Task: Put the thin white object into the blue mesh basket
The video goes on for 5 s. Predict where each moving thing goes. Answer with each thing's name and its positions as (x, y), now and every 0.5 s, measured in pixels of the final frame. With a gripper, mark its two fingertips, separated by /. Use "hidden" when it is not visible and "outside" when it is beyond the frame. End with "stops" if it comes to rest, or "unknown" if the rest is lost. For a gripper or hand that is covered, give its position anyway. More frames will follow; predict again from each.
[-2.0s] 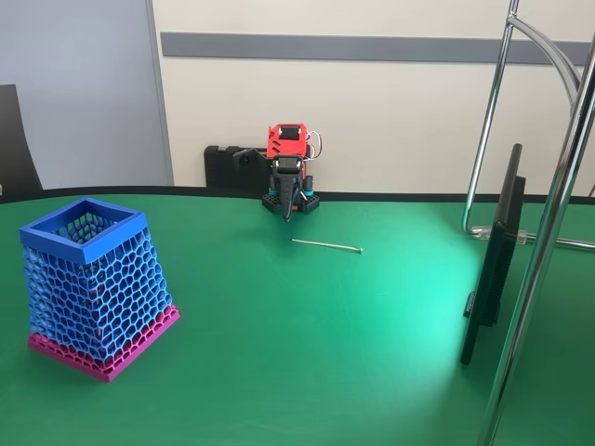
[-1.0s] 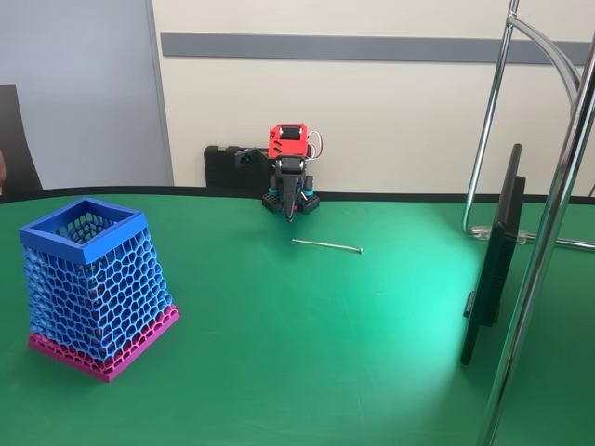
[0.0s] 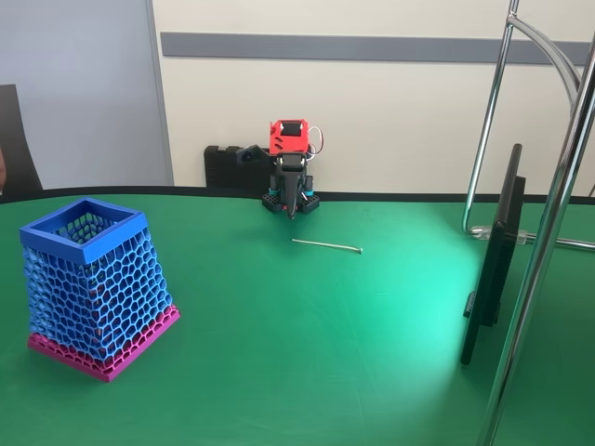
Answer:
gripper: (292, 220)/(292, 220) (315, 198)/(315, 198) (354, 202)/(354, 202) (364, 206)/(364, 206) (362, 217)/(362, 217) (361, 229)/(361, 229) (356, 239)/(355, 240) (354, 244)/(354, 246) (352, 250)/(351, 253) stops

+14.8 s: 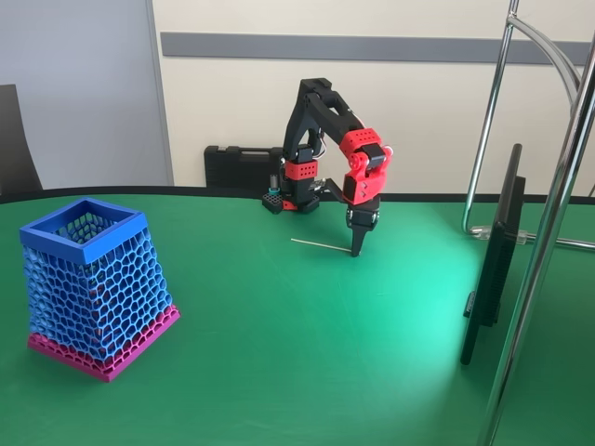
thin white zip tie: (325, 246) (325, 246) (327, 247) (327, 247) (317, 236) (304, 223) (283, 206) (247, 183) (210, 159) (155, 137) (120, 143)
gripper: (355, 250)/(354, 257) (356, 252)/(354, 258) (357, 251)/(356, 255) (357, 251)/(357, 254) (355, 245)/(354, 247) (339, 234)/(338, 234) (322, 218)/(322, 218) (291, 193)/(291, 193) (244, 163)/(244, 163) (187, 139)/(187, 138) (139, 127)/(138, 126)

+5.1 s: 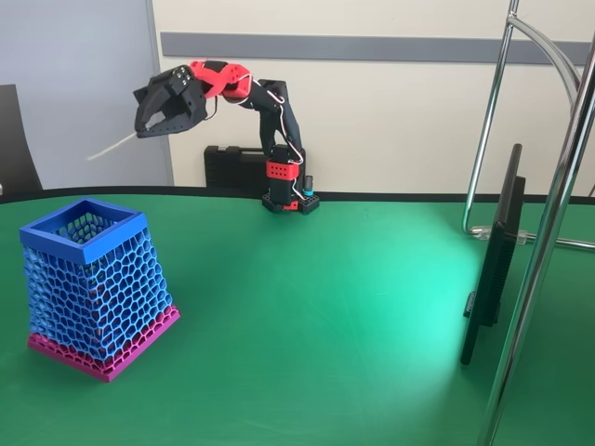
thin white zip tie: (114, 146) (101, 164) (90, 174) (96, 197) hidden hidden hidden hidden hidden hidden hidden
gripper: (134, 133)/(133, 133) (116, 152)/(115, 151) (103, 153)/(103, 152) (100, 178)/(85, 162) (112, 181)/(55, 129) (175, 161)/(144, 131) (273, 159)/(266, 146) (293, 183)/(293, 183) (292, 212)/(292, 212) (293, 223)/(293, 223) (293, 223)/(293, 223)

